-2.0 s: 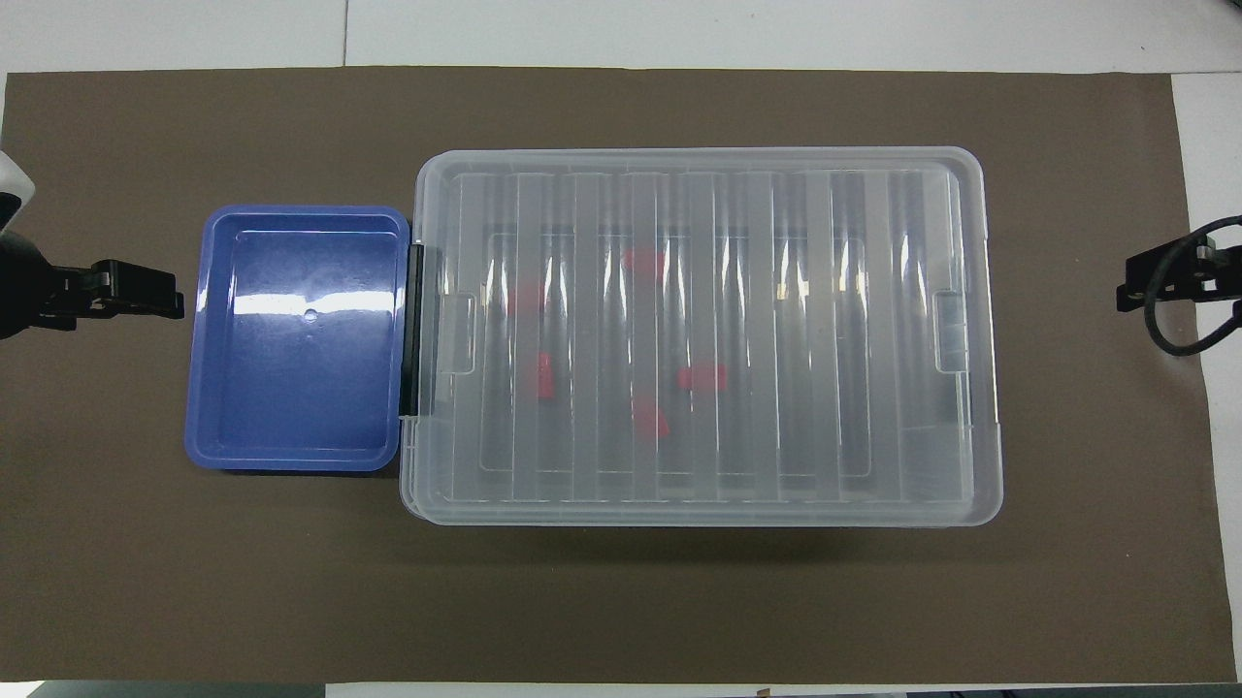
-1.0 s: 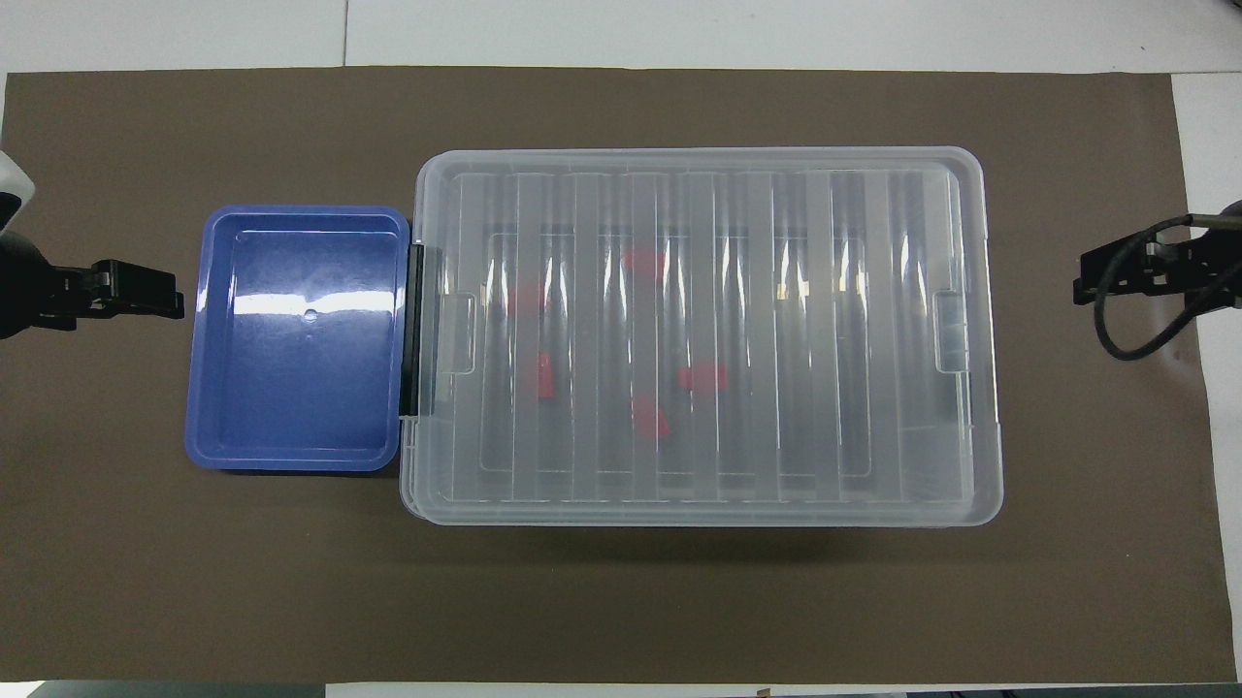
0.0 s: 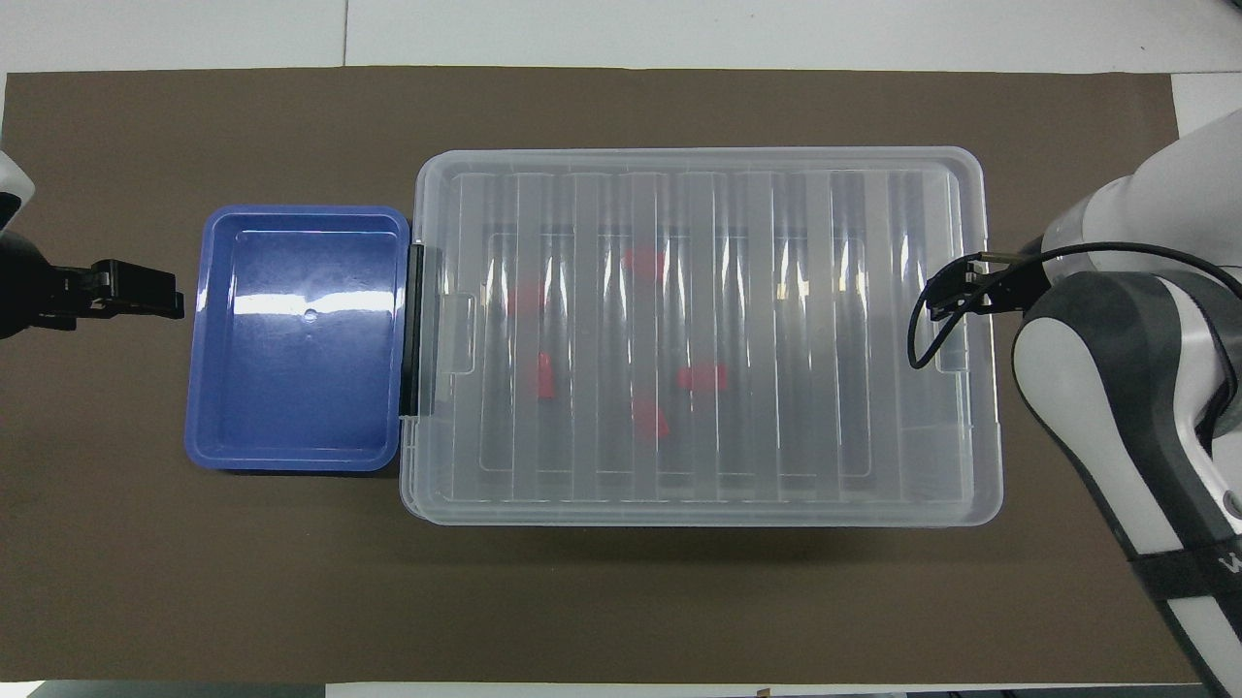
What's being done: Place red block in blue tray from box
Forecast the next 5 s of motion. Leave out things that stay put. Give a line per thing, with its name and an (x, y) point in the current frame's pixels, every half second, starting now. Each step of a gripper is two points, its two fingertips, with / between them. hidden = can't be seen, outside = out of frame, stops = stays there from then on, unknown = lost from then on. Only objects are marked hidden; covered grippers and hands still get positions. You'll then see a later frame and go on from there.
clear plastic box lid: (702, 337) (702, 337) (715, 337) (754, 338) (807, 340) (850, 342) (891, 343) (900, 343) (907, 343) stops
robot's left gripper: (167, 301)/(64, 313) (167, 301)/(64, 313) (167, 301)/(64, 313) (167, 301)/(64, 314) (167, 302)/(65, 315) (173, 305)/(71, 317) (234, 312)/(133, 320) (418, 328)/(326, 340) (525, 344)/(444, 360) (549, 347)/(476, 365) (559, 358)/(495, 374)
robot's right gripper: (1025, 321)/(941, 312) (1025, 338)/(943, 331) (1063, 342)/(981, 338) (1103, 341)/(1022, 341) (1155, 343)/(1075, 346) (1195, 345)/(1116, 351) outside/(1162, 357) outside/(1168, 358) outside/(1179, 361) outside/(1185, 357) outside/(1184, 319)

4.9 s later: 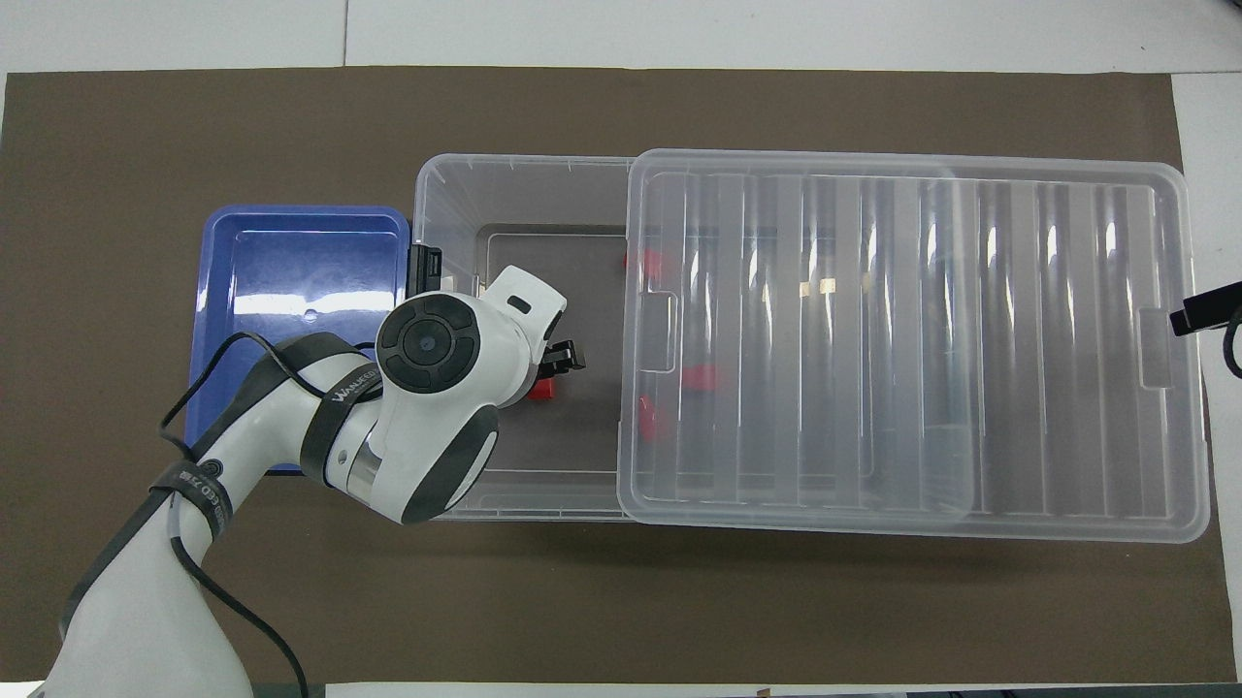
red block: (540, 376) (540, 376) hidden hidden hidden hidden (338, 306) (290, 315) (286, 317) (304, 325) (305, 326)
robot's left gripper: (558, 357)/(491, 373) (559, 361)/(497, 376) (565, 372)/(508, 386) (557, 377)/(534, 386) (540, 365)/(516, 375) (492, 347)/(464, 358) (379, 323)/(349, 328) (284, 327)/(256, 328) (296, 325)/(271, 327) (314, 327)/(265, 330) (288, 302)/(211, 308)

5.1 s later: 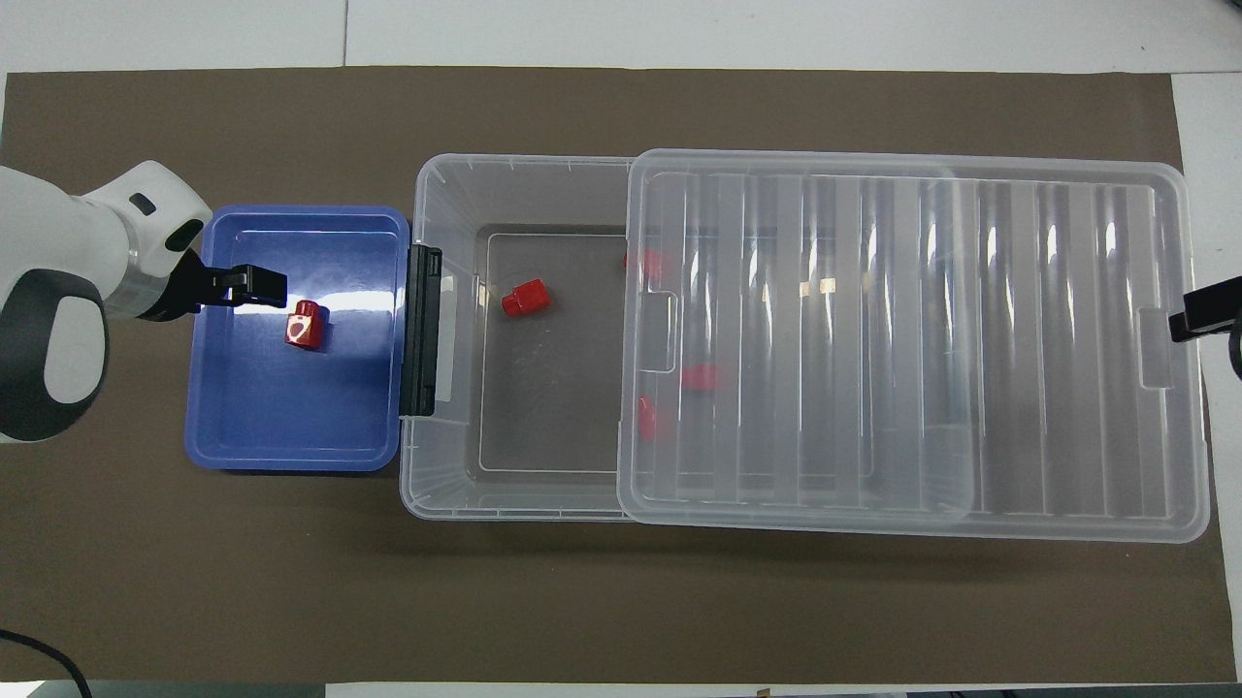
clear plastic box lid: (910, 343) (910, 343) (910, 343) (910, 343) (910, 343) (908, 343) (890, 342) (846, 340) (821, 338) (797, 339) (779, 339)
robot's left gripper: (272, 291)/(192, 297) (185, 263)/(88, 272) (154, 277)/(53, 289) (153, 278)/(51, 289) (150, 277)/(49, 289) stops
robot's right gripper: outside/(1184, 327) outside/(1184, 327) outside/(1180, 328) outside (1238, 360)/(1238, 360) (1217, 358)/(1216, 358) (1177, 352)/(1177, 352) (1125, 346)/(1124, 346) (1102, 350)/(1101, 350) (1075, 349)/(1074, 349) (1061, 349)/(1060, 349)

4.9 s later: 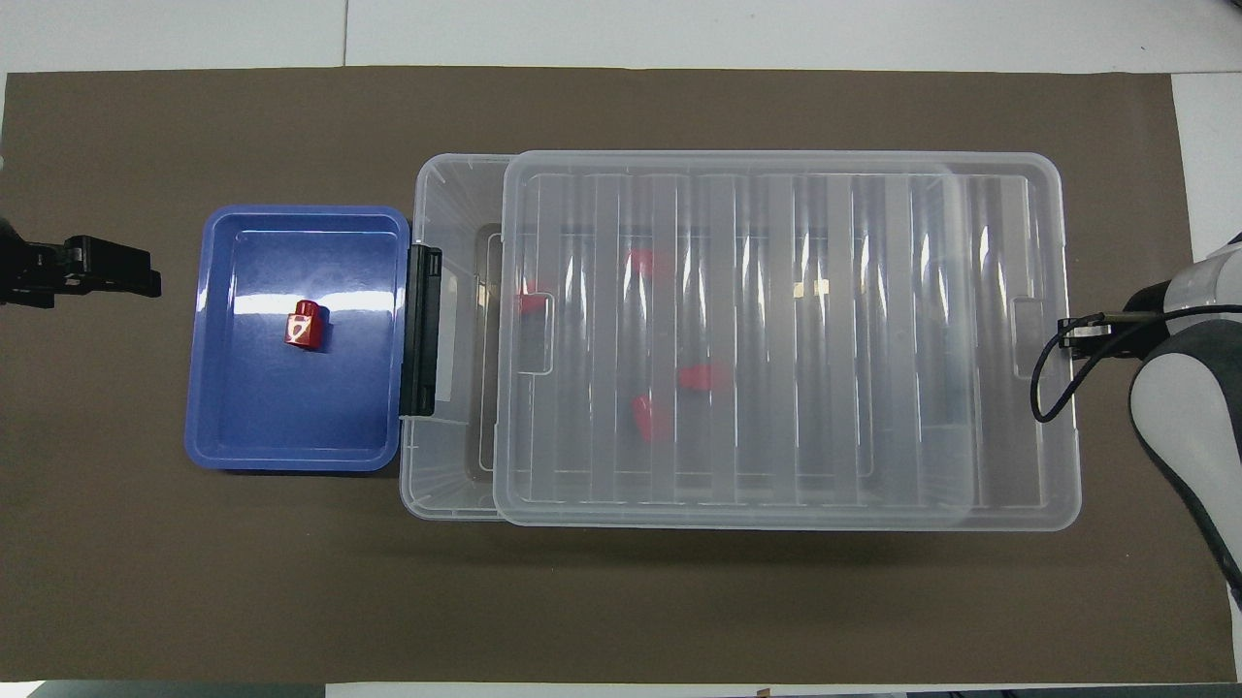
clear plastic box lid: (784, 339) (766, 337) (742, 337) (741, 337) (740, 337) (728, 337) stops
robot's right gripper: (1066, 349)/(1066, 349) (1048, 348)/(1047, 348) (1030, 353)/(1029, 353) (1027, 357)/(1026, 357) (1027, 357)/(1026, 357) (1018, 357)/(1017, 356) (1007, 356)/(1007, 356) (1023, 347)/(1022, 347) (1095, 339)/(1093, 339) (1175, 348)/(1103, 338) (1194, 343)/(1095, 328)

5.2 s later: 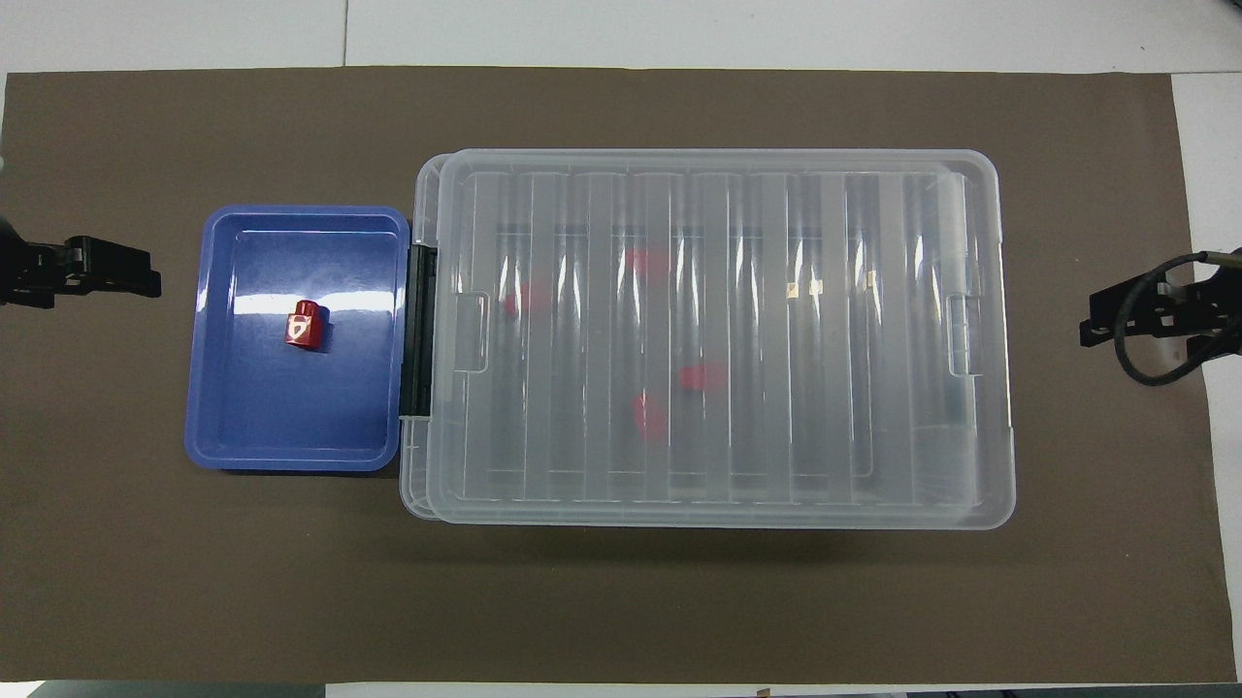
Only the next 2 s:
robot's right gripper: (1192, 348)/(1092, 335) (1194, 353)/(1094, 339) (1207, 351)/(1107, 335) (1207, 339)/(1106, 326) (1219, 322)/(1117, 316)

